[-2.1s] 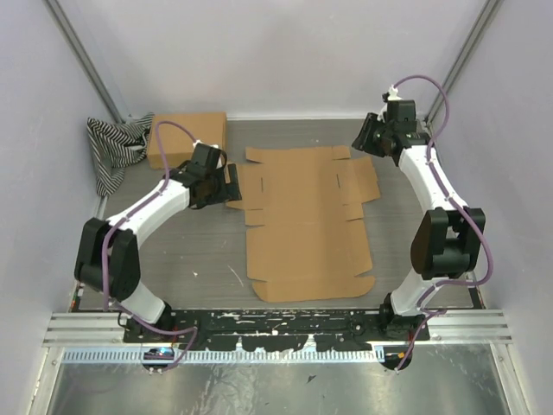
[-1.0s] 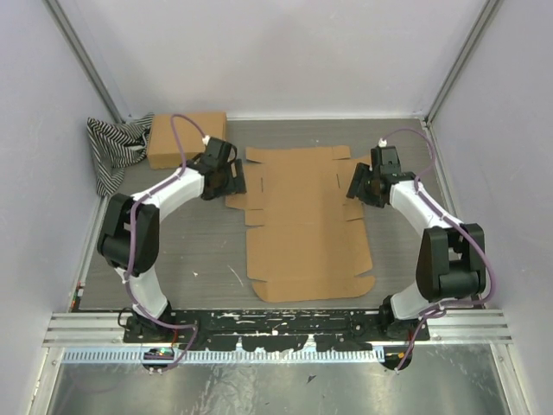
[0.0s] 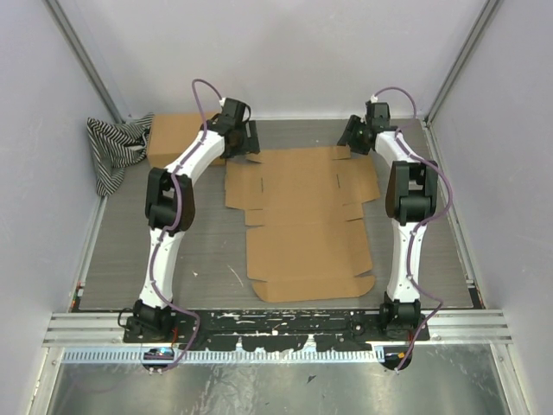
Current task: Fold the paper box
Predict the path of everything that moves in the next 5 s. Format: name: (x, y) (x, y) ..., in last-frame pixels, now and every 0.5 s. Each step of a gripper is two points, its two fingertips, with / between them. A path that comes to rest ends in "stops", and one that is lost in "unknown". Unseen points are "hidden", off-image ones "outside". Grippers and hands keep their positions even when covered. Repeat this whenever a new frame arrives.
unfolded brown cardboard box: (305, 221) (305, 221) (302, 222) (303, 226) (305, 230) stops
robot's left gripper: (234, 156)/(255, 152) (234, 159)/(255, 156) (237, 160)/(258, 157) (240, 161)/(256, 159) (252, 156)/(259, 156) (259, 155)/(269, 154) (266, 156)/(276, 155) (266, 156)/(277, 155) (262, 158)/(276, 156) (264, 159)/(277, 158) (269, 159)/(280, 157)
robot's right gripper: (338, 145)/(350, 150) (340, 148)/(352, 153) (339, 152)/(344, 154) (344, 152)/(344, 152) (353, 158)/(353, 158) (349, 158)/(350, 158) (330, 153)/(336, 154) (352, 163)/(365, 169) (356, 165)/(372, 173) (354, 165)/(368, 172) (350, 162)/(362, 169)

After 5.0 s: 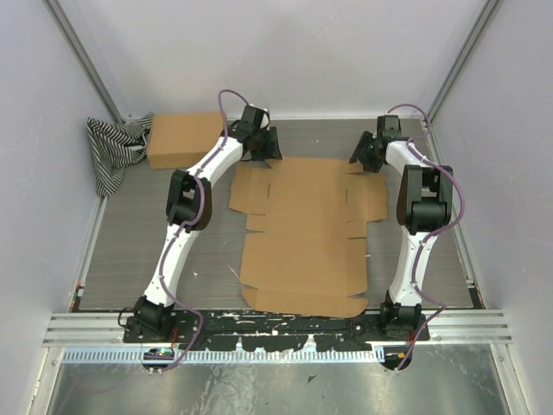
robot's left gripper: (269, 159)/(280, 157) (266, 162)/(278, 161) (264, 155)/(276, 154) (274, 153)/(285, 151) (273, 164)/(283, 162) (257, 149)/(269, 146) (256, 155)/(268, 152) (264, 159)/(275, 156) (278, 162)/(288, 159) (277, 162)/(287, 159) (242, 142)/(256, 136)
robot's right gripper: (350, 162)/(362, 168) (346, 160)/(358, 166) (346, 159)/(357, 165) (343, 158)/(354, 163) (330, 151)/(341, 155) (327, 160)/(337, 164) (327, 161)/(337, 164) (327, 161)/(337, 164) (327, 161)/(337, 164) (328, 160)/(337, 164) (333, 147)/(347, 152)

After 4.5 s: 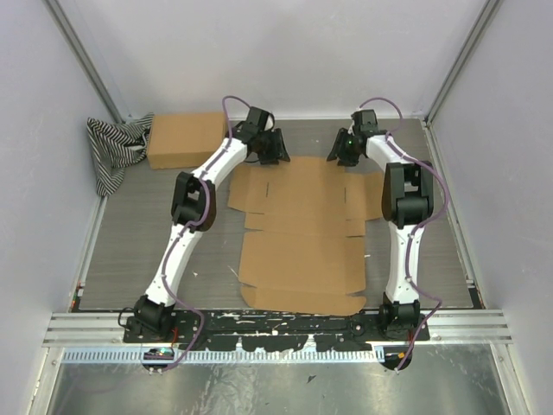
robot's left gripper: (277, 162)/(287, 159) (241, 142)/(256, 136) (231, 214)/(247, 209) (236, 220)/(252, 215) (244, 219)/(259, 215) (248, 219)/(261, 216) (271, 214)/(284, 212) (278, 218)/(290, 215) (260, 183)/(277, 180) (254, 143)/(269, 140) (260, 157)/(273, 154)
robot's right gripper: (328, 160)/(337, 164) (334, 146)/(348, 152) (352, 206)/(370, 213) (348, 221)/(365, 228) (346, 222)/(361, 228) (347, 217)/(359, 222) (335, 218)/(347, 222) (329, 222)/(341, 225) (335, 182)/(352, 186) (358, 174)/(375, 180) (357, 179)/(373, 185)

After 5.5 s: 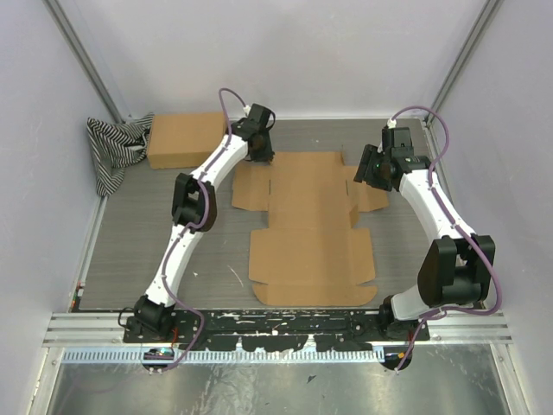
unfolded brown cardboard box: (310, 228) (307, 221) (302, 209) (302, 221) (300, 218) (299, 214) (302, 206) (298, 212) (292, 216) (289, 218) (286, 221)
robot's left gripper: (267, 159)/(270, 158) (264, 155)/(264, 155) (269, 134)/(269, 134) (270, 147)/(270, 147) (268, 143)/(268, 143) (257, 138)/(274, 143) (237, 115)/(264, 117) (229, 141)/(246, 142) (230, 157)/(245, 159) (236, 146)/(248, 148) (244, 151)/(244, 151)
robot's right gripper: (356, 179)/(372, 185) (355, 168)/(372, 173) (356, 149)/(373, 153) (359, 149)/(375, 153) (359, 150)/(368, 152) (362, 155)/(362, 155) (355, 139)/(355, 139) (339, 157)/(339, 157) (340, 151)/(340, 151) (339, 152)/(339, 152) (338, 155)/(338, 155)

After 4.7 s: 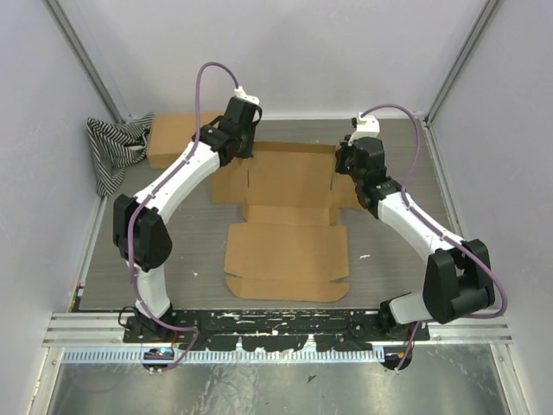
unfolded brown cardboard box: (289, 218) (284, 224) (276, 216) (270, 208) (269, 209) (266, 209) (268, 211) (269, 214) (270, 216) (269, 219) (266, 227)
robot's left gripper: (242, 149)/(245, 149) (243, 151)/(243, 151) (232, 156)/(232, 156) (232, 149)/(232, 149) (231, 150)/(231, 150) (228, 148)/(228, 148) (228, 167)/(228, 167) (228, 157)/(228, 157) (227, 160)/(227, 160) (227, 160)/(227, 160) (226, 165)/(226, 165)
robot's right gripper: (338, 153)/(338, 153) (337, 153)/(337, 153) (348, 124)/(362, 125) (365, 153)/(371, 155) (330, 176)/(336, 177) (328, 177)/(336, 177) (318, 183)/(326, 180) (339, 170)/(347, 168) (345, 173)/(352, 173) (323, 183)/(328, 180) (323, 184)/(330, 180)

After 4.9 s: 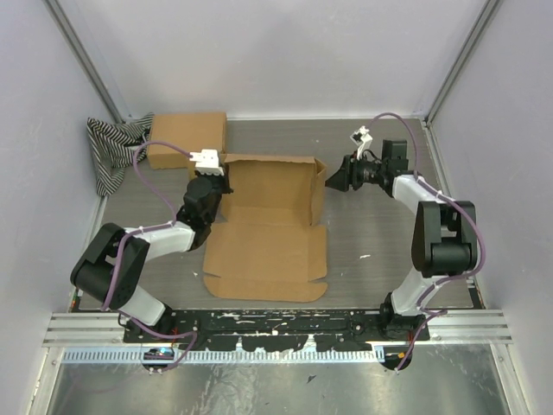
unfolded brown cardboard box: (266, 227) (264, 233) (265, 234) (269, 240) (270, 247) (271, 225) (277, 220) (280, 220) stops
robot's left gripper: (226, 165)/(226, 165) (224, 173)/(224, 173) (226, 175)/(226, 175) (226, 183)/(226, 183) (231, 187)/(231, 187) (239, 169)/(239, 169) (244, 162)/(244, 162) (241, 169)/(241, 169) stops
robot's right gripper: (324, 184)/(331, 180) (315, 196)/(323, 191) (310, 197)/(323, 192) (313, 200)/(327, 194) (317, 217)/(331, 212) (319, 208)/(334, 203) (316, 193)/(331, 188) (325, 190)/(342, 186) (326, 203)/(343, 199) (320, 196)/(336, 192) (321, 189)/(328, 187)

